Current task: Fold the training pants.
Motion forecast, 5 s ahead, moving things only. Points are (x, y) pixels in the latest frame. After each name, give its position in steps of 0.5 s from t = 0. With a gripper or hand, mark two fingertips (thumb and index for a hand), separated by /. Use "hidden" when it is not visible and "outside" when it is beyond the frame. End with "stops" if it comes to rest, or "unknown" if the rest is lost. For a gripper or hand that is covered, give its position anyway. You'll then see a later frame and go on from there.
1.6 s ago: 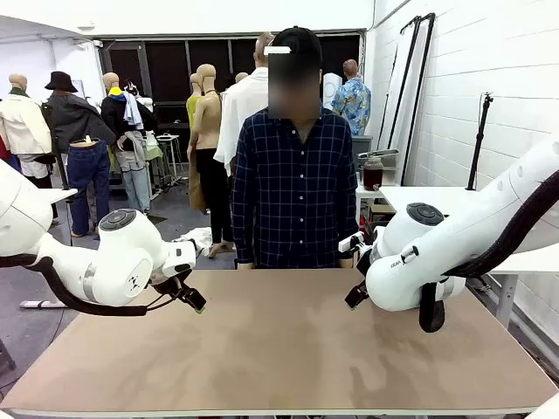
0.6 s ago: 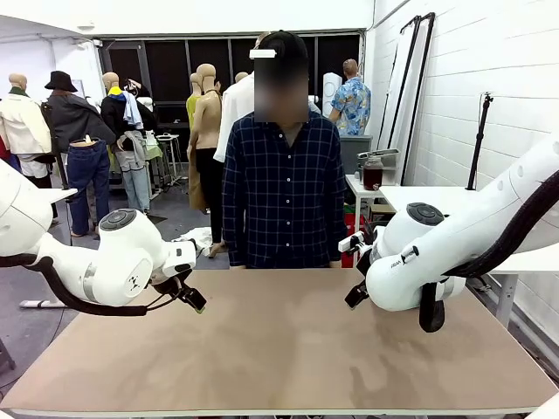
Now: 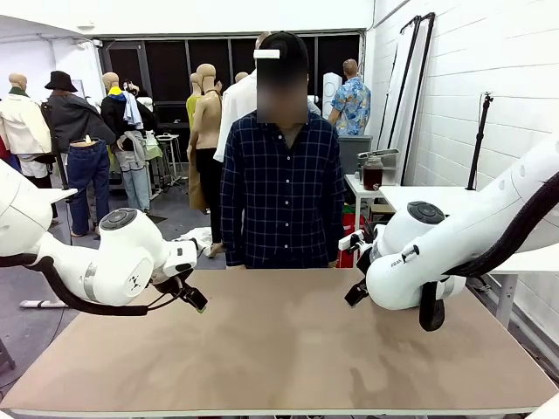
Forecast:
grey training pants: hidden hidden (402, 267) (402, 267) (402, 267) (402, 267) (402, 267) (402, 264) (401, 230) (370, 172) (299, 138)
hand on the left: (244, 280)/(238, 292) (244, 281)/(239, 292) (245, 281)/(240, 292) (249, 279)/(244, 291) (273, 257)/(271, 266) (334, 201)/(339, 207) (380, 209)/(387, 217) (392, 238)/(400, 247) (393, 192)/(403, 197) (354, 121)/(363, 118) (252, 77)/(254, 66)
hand on the right: (328, 276)/(332, 287) (329, 276)/(332, 288) (330, 277)/(333, 288) (332, 276)/(336, 288) (340, 275)/(344, 286) (346, 274)/(350, 285) (346, 272)/(350, 283) (346, 271)/(349, 282) (346, 271)/(350, 282) (345, 262)/(348, 273) (341, 239)/(343, 251)
robot's left gripper: (202, 309)/(180, 296) (201, 296)/(178, 281) (201, 275)/(177, 262) (201, 264)/(176, 250) stops
robot's right gripper: (373, 289)/(350, 304) (370, 273)/(347, 289) (375, 259)/(352, 275) (375, 242)/(351, 260) (377, 235)/(352, 253) stops

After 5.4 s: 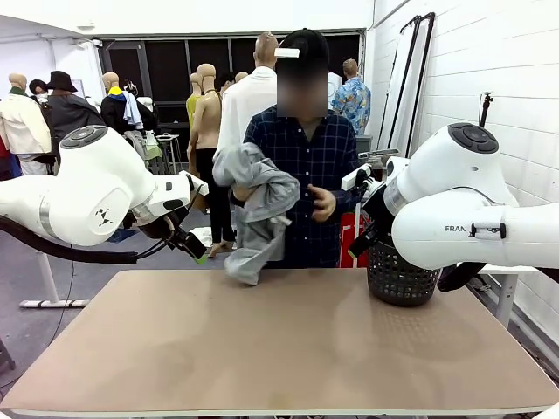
grey training pants: (257, 208) (276, 222) (289, 235) (284, 237) (279, 233) (284, 247) (285, 241) (283, 221) (277, 157) (282, 189) (279, 211)
hand on the left: (254, 188)/(256, 181) (242, 204)/(243, 212) (264, 196)/(266, 204) (272, 185)/(276, 190) (261, 175)/(263, 182) (251, 209)/(251, 218) (237, 197)/(236, 206) (219, 152)/(219, 162) (206, 56)/(202, 68) (202, 77)/(196, 92) (211, 109)/(209, 125)
hand on the right: (308, 186)/(314, 203) (301, 179)/(300, 187) (288, 187)/(285, 196) (290, 210)/(287, 226) (310, 229)/(309, 241) (323, 233)/(321, 243) (334, 203)/(332, 213) (342, 151)/(342, 163) (351, 54)/(350, 66) (347, 82)/(351, 96) (336, 113)/(336, 125)

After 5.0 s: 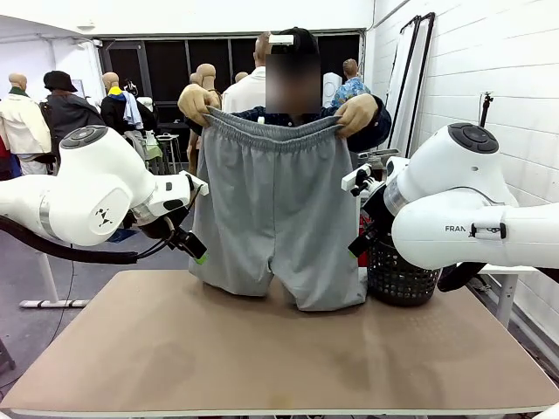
grey training pants: (279, 211) (291, 223) (301, 228) (306, 221) (305, 217) (299, 200) (294, 182) (285, 167) (270, 157) (260, 149) (260, 145)
hand on the left: (211, 109)/(209, 125) (265, 110)/(261, 121) (285, 126)/(281, 135) (274, 142)/(271, 149) (272, 123)/(274, 135) (271, 99)/(273, 109) (270, 74)/(272, 83) (270, 54)/(272, 63) (271, 38)/(272, 51) (267, 22)/(269, 34) (257, 12)/(259, 24)
hand on the right: (336, 113)/(336, 125) (308, 119)/(304, 129) (298, 120)/(299, 131) (310, 118)/(307, 127) (318, 122)/(315, 134) (319, 125)/(315, 135) (319, 129)/(315, 136) (314, 152)/(308, 158) (300, 205)/(293, 214) (295, 249)/(288, 265) (308, 256)/(308, 266)

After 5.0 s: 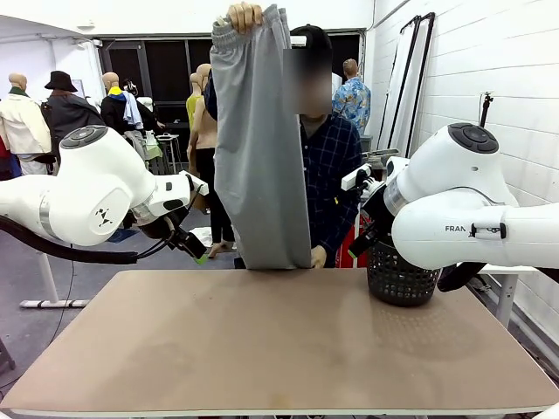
grey training pants: (260, 145) (278, 172) (289, 185) (296, 196) (289, 197) (278, 192) (274, 198) (274, 194) (271, 193) (272, 202) (276, 216)
hand on the left: (257, 12)/(259, 24) (287, 66)/(289, 76) (284, 95)/(286, 106) (284, 121)/(283, 132) (276, 124)/(276, 135) (274, 110)/(271, 122) (273, 123)/(274, 135) (285, 119)/(282, 129) (284, 109)/(279, 121) (283, 115)/(279, 128) (288, 134)/(284, 146)
hand on the right: (308, 256)/(308, 266) (324, 161)/(321, 171) (326, 113)/(321, 125) (317, 115)/(312, 126) (307, 122)/(302, 131) (294, 113)/(293, 122) (290, 120)/(285, 130) (321, 211)/(323, 219) (344, 255)/(347, 263) (352, 260)/(356, 268) (356, 260)/(359, 269)

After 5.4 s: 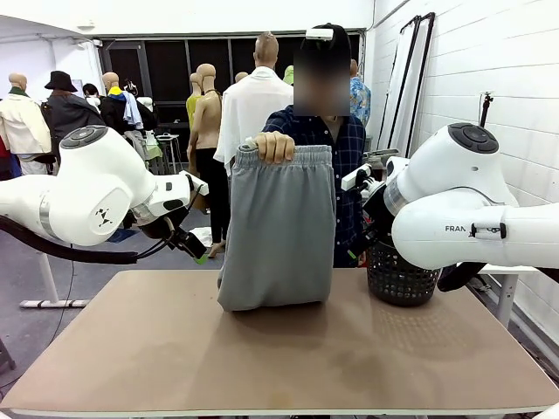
robot's left gripper: (202, 260)/(176, 246) (196, 259)/(178, 238) (189, 267)/(185, 242) (189, 268)/(187, 242) (190, 268)/(191, 242) (207, 262)/(208, 237) (218, 258)/(219, 234) (220, 255)/(220, 233) (222, 252)/(222, 230) (231, 242)/(231, 221) (237, 235)/(237, 215)
robot's right gripper: (377, 234)/(352, 253) (367, 225)/(349, 249) (361, 227)/(352, 254) (361, 226)/(352, 253) (360, 224)/(352, 252) (350, 227)/(343, 252) (344, 224)/(337, 249) (342, 224)/(336, 248) (341, 222)/(334, 245) (338, 216)/(330, 238) (331, 209)/(324, 230)

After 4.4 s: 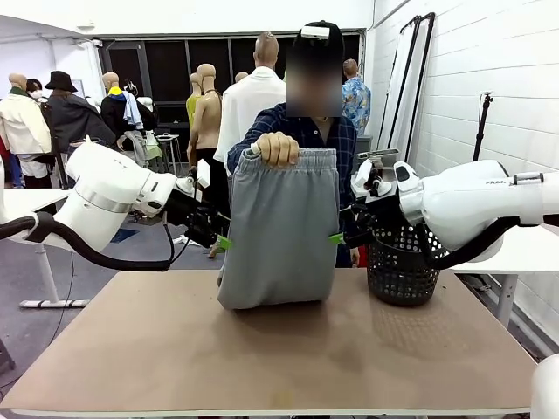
hand on the left: (298, 152)/(293, 164) (298, 153)/(293, 165) (297, 155)/(292, 168) (299, 153)/(293, 166) (301, 152)/(296, 165) (303, 151)/(297, 164) (311, 147)/(298, 163) (317, 145)/(299, 161) (318, 147)/(299, 162) (317, 149)/(297, 165) (316, 152)/(296, 168)
robot's left gripper: (230, 245)/(230, 223) (236, 236)/(235, 215) (242, 232)/(241, 213) (250, 218)/(249, 201) (258, 215)/(258, 197) (261, 211)/(264, 194) (266, 203)/(267, 187) (270, 201)/(272, 185) (273, 193)/(272, 186) (272, 196)/(272, 195) (273, 197)/(272, 197)
robot's right gripper: (338, 217)/(330, 239) (333, 210)/(325, 231) (324, 204)/(318, 224) (321, 199)/(316, 219) (319, 197)/(314, 217) (318, 191)/(314, 210) (316, 183)/(311, 200) (316, 187)/(311, 200) (310, 189)/(308, 196) (307, 194)/(306, 195) (307, 197)/(307, 197)

